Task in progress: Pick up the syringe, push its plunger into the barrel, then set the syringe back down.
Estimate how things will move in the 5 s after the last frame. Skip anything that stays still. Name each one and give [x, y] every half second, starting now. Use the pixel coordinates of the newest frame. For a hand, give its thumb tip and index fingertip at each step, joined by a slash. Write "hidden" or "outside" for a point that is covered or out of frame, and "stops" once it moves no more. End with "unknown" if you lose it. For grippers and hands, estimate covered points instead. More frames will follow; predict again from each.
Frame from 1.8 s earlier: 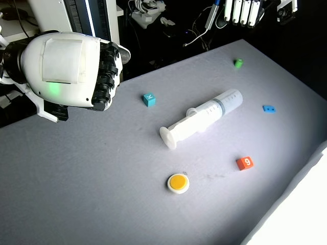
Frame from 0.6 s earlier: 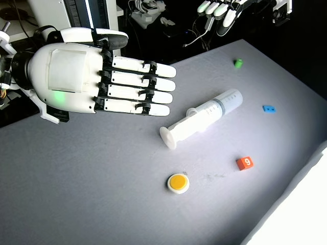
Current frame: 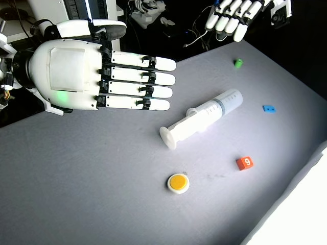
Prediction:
large clear plastic syringe: [202, 118] [202, 118] [202, 118] [202, 118] [201, 118] [200, 118] [199, 117] [195, 113] [197, 105] [208, 94] [213, 88]
left robot hand: [126, 29]/[176, 65] [125, 27]/[175, 61] [124, 25]/[175, 58] [123, 22]/[175, 53] [122, 19]/[175, 50] [122, 17]/[175, 48] [122, 17]/[175, 47] [122, 17]/[176, 47] [135, 19]/[186, 62] [163, 30]/[205, 91] [183, 44]/[215, 107]
right robot hand: [218, 39]/[207, 29] [212, 53]/[233, 68] [204, 65]/[236, 94] [198, 76]/[228, 109] [194, 86]/[221, 120] [192, 93]/[217, 127] [194, 97]/[214, 129] [195, 97]/[207, 122] [195, 86]/[209, 113] [202, 74]/[220, 104] [205, 70]/[226, 99]

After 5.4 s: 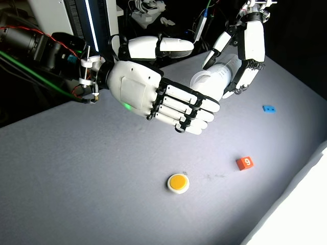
large clear plastic syringe: [211, 86] [212, 83] [215, 80] [217, 77] [215, 75] [214, 75] [209, 84] [209, 99] [210, 109] [209, 112] [209, 112]
left robot hand: [194, 47]/[219, 108] [198, 40]/[221, 99] [203, 30]/[225, 87] [208, 20]/[230, 72] [205, 11]/[230, 62] [194, 3]/[230, 57] [167, 33]/[209, 82] [153, 69]/[188, 110] [153, 78]/[184, 116] stops
right robot hand: [203, 69]/[223, 98] [204, 68]/[223, 97] [205, 66]/[222, 96] [207, 62]/[221, 94] [209, 56]/[220, 94] [209, 52]/[218, 94] [201, 68]/[213, 101] [199, 89]/[212, 114] [200, 99]/[214, 126] [191, 96]/[224, 133] [193, 75]/[228, 112]

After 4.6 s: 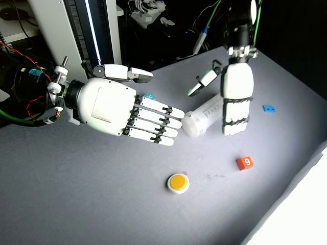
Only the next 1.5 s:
left robot hand: [153, 76]/[184, 114] [153, 76]/[184, 114] [153, 65]/[145, 97] [150, 88]/[143, 95]
right robot hand: [189, 95]/[226, 135] [194, 70]/[229, 107] [189, 26]/[213, 42] [232, 32]/[212, 31]

